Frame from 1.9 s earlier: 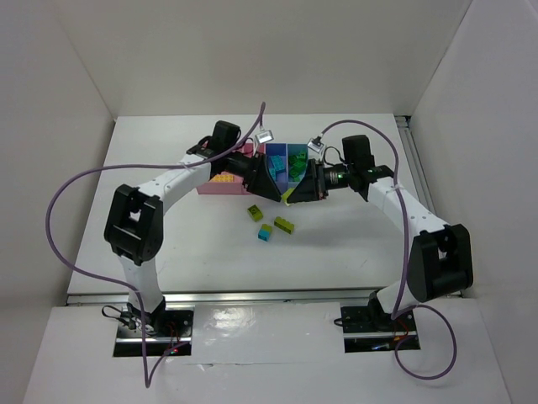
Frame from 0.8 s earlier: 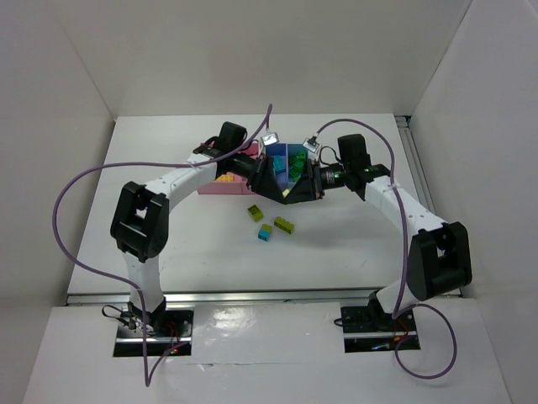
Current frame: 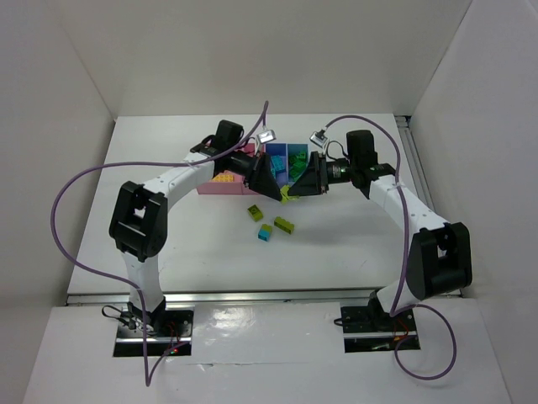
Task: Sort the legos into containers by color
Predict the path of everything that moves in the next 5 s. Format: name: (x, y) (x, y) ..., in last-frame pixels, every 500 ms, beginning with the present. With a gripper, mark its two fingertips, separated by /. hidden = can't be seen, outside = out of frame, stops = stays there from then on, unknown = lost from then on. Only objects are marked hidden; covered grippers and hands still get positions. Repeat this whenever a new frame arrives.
small lime brick: (284, 198) (284, 197) (272, 188) (255, 168) (255, 169) (255, 169) hidden hidden hidden hidden (256, 178)
lime square brick: (288, 192) (288, 192) (309, 178) (310, 176) (285, 173) hidden hidden (257, 163) (257, 163) hidden hidden
medium lime brick: (256, 213) (256, 213) (256, 213) (256, 213) (256, 213) (256, 213) (256, 213) hidden hidden hidden (254, 165)
robot's left gripper: (282, 197)/(282, 197) (282, 197)/(282, 197) (268, 188)/(268, 188) (247, 166)/(249, 166) (235, 158)/(252, 157) (189, 186)/(211, 179) (174, 206)/(196, 199) (176, 202)/(198, 196) (177, 199)/(199, 193) (176, 199)/(198, 193) (171, 197)/(193, 190)
robot's right gripper: (288, 192)/(290, 194) (287, 194)/(289, 195) (307, 176)/(311, 178) (313, 179)/(319, 181) (273, 170)/(280, 170) (252, 154)/(260, 153) (243, 156)/(259, 152) (243, 218)/(262, 207) (250, 217)/(263, 209) (250, 204)/(257, 200) (244, 159)/(255, 155)

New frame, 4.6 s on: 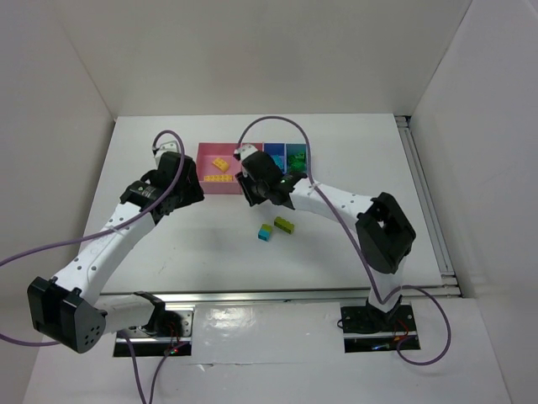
long lime brick: (284, 225) (284, 225) (284, 225) (284, 225) hidden hidden (251, 173) stops
small lime brick: (266, 229) (266, 229) (266, 229) (266, 229) (266, 229) (266, 229) (266, 229) (266, 229) (266, 229) (260, 229) (237, 228)
small teal brick: (264, 235) (264, 235) (264, 235) (264, 235) (264, 235) (264, 235) (264, 235) (264, 235) (264, 235) (259, 235) (240, 234)
robot's right gripper: (249, 196)/(256, 192) (242, 156)/(256, 151) (273, 196)/(286, 191) (280, 229)/(293, 221) (271, 203)/(277, 200) (247, 164)/(261, 158) (266, 183)/(282, 179) (262, 211)/(280, 216) (260, 224)/(275, 230) (253, 230)/(268, 233) (239, 224)/(258, 222)

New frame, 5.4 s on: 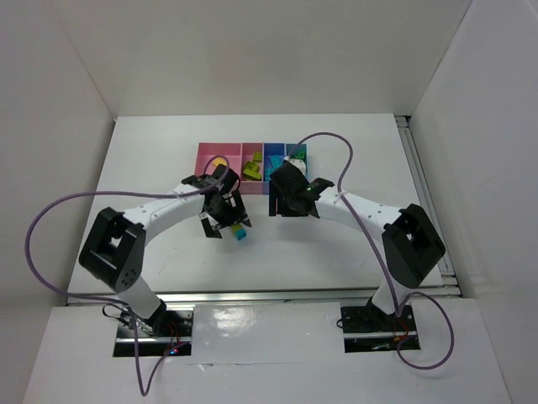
small lime brick: (237, 228) (237, 228) (238, 227) (238, 229) (242, 210) hidden hidden hidden (246, 198) stops
small teal brick: (240, 234) (240, 234) (240, 234) (240, 236) (245, 217) hidden hidden hidden hidden hidden hidden
robot's left gripper: (221, 236)/(245, 226) (230, 230)/(246, 220) (230, 229)/(241, 221) (232, 233)/(240, 228) (236, 216)/(242, 213) (240, 208)/(246, 205) (240, 207)/(246, 204) (240, 207)/(246, 205) (244, 203)/(251, 200) (246, 201)/(252, 198) (246, 199)/(252, 196)
robot's right gripper: (273, 212)/(292, 212) (278, 215)/(297, 215) (276, 215)/(294, 215) (275, 216)/(294, 217) (269, 220)/(287, 219) (243, 218)/(261, 211) (239, 211)/(254, 205) (239, 210)/(251, 205) (244, 219)/(257, 213) (243, 211)/(256, 205) (244, 208)/(254, 203)

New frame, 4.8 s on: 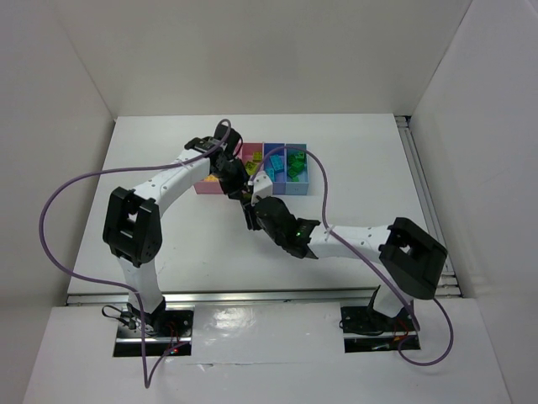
small lime brick: (246, 195) (245, 194) (244, 192) hidden (248, 185) (252, 185) (257, 184) stops
robot's left gripper: (247, 200)/(253, 197) (245, 198)/(251, 195) (246, 197)/(252, 194) (245, 198)/(251, 195) (241, 193)/(246, 191) (256, 185)/(259, 184) (260, 185)/(261, 184) stops
robot's right gripper: (244, 209)/(255, 204) (249, 204)/(252, 202) (241, 207)/(256, 200) (246, 203)/(260, 196) (263, 182)/(276, 180) (268, 190)/(274, 192) (264, 199)/(268, 201) (254, 197)/(254, 199) (253, 195)/(253, 198) (253, 196)/(252, 198) (253, 197)/(257, 197)

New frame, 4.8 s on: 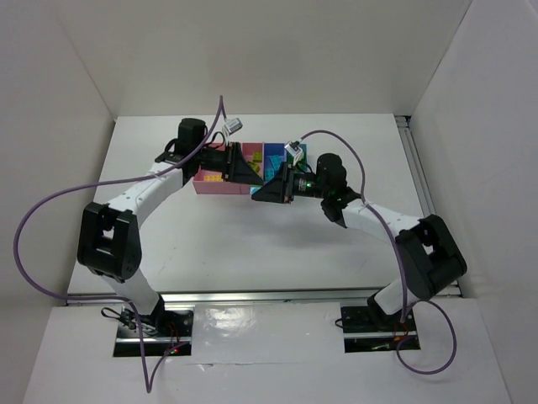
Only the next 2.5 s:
small lime brick: (256, 184) (260, 182) (253, 170) (247, 166) stops
small teal brick: (256, 192) (263, 196) (274, 180) (275, 160) (278, 156) (278, 156)
robot's left gripper: (261, 184)/(262, 183) (262, 183)/(264, 182) (244, 166)/(248, 165) (240, 169)/(245, 168) (236, 165)/(256, 161) (214, 153)/(238, 150)
robot's right gripper: (252, 196)/(254, 197) (258, 202)/(263, 202) (273, 172)/(280, 173) (269, 164)/(278, 165) (268, 154)/(289, 155) (321, 149)/(348, 159)

